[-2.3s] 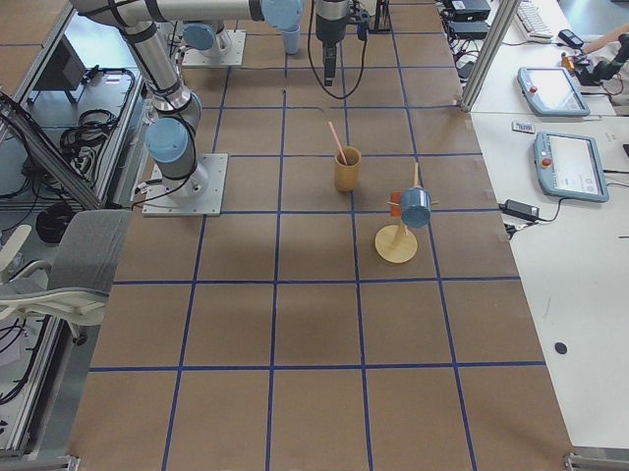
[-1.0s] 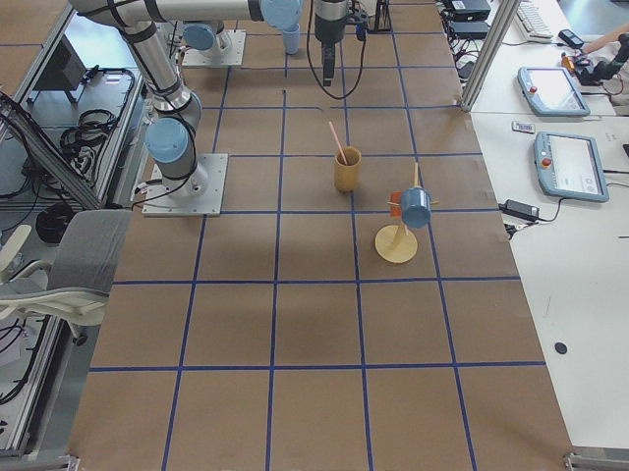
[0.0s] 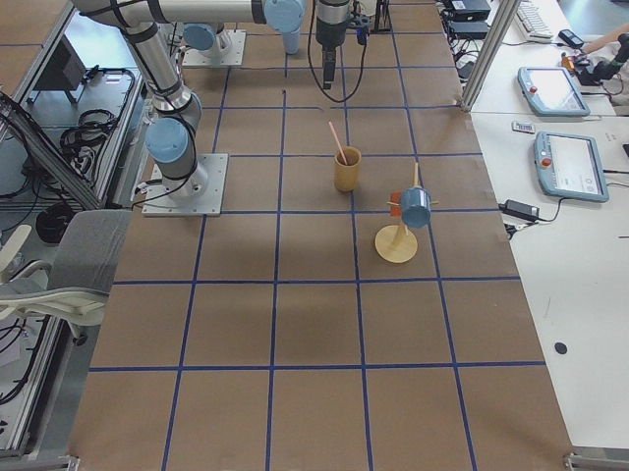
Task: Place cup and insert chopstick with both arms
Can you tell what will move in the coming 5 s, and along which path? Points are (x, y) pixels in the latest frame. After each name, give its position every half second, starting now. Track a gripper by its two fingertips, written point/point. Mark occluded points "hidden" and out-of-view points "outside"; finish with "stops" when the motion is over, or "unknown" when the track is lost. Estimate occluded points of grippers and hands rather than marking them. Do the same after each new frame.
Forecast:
robot's right gripper: (327, 69)/(327, 89) (326, 71)/(326, 90) (326, 71)/(326, 91) (326, 72)/(326, 91) (324, 72)/(324, 92) (324, 72)/(323, 92) (324, 72)/(322, 92) (324, 72)/(322, 92) (326, 76)/(324, 96) (338, 108)/(326, 127) (346, 119)/(330, 136)

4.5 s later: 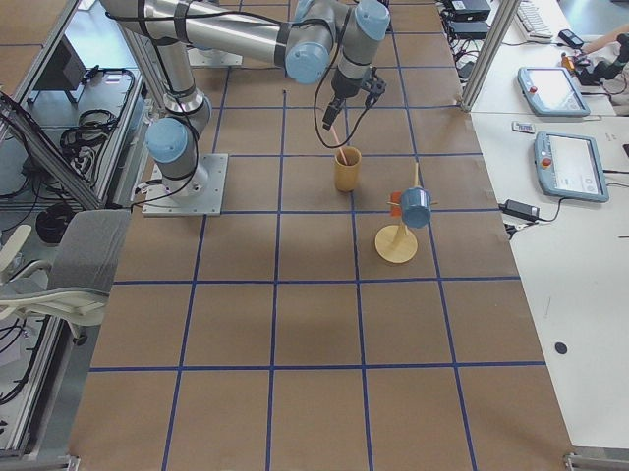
light blue cup: hidden hidden (291, 37) (291, 37) (291, 37) (300, 36) (311, 36) (315, 54) (320, 71) (324, 88) (326, 90)
pink chopstick: (342, 152) (342, 152) (342, 152) (342, 152) (342, 152) (344, 150) (346, 147) (344, 135) (341, 123) (339, 112) (337, 98)
robot's left gripper: outside outside (297, 10)/(296, 20) (292, 24)/(291, 35) (290, 34)/(289, 37) (296, 32)/(296, 33) (310, 35)/(310, 36) (315, 60)/(316, 61) (320, 79)/(321, 79) (327, 84)/(327, 85) (330, 84)/(332, 88)
robot's right gripper: (339, 110)/(327, 128) (346, 120)/(330, 136) (343, 125)/(329, 139) (335, 128)/(326, 136) (334, 128)/(327, 134) (333, 127)/(331, 130) (336, 122)/(334, 123) (337, 112)/(335, 113) (333, 96)/(331, 97) (329, 80)/(327, 82) (327, 72)/(325, 73)

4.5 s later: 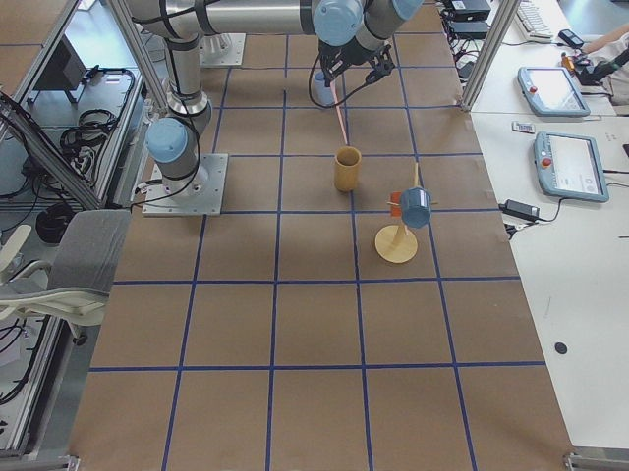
pink chopstick: (339, 111) (337, 97) (334, 83) (332, 69) (331, 59) (331, 52) (330, 60) (333, 69) (340, 80) stops
robot's left gripper: (327, 85)/(328, 85) (330, 84)/(333, 87) (342, 52)/(349, 63) outside outside outside stops
robot's right gripper: (329, 80)/(327, 81) (327, 72)/(324, 73) (325, 62)/(323, 63) (328, 45)/(326, 46) (329, 27)/(326, 28) (334, 25)/(332, 25) (332, 26)/(329, 26) (334, 29)/(331, 29) (337, 28)/(326, 31) (345, 36)/(321, 44) (343, 54)/(329, 70)

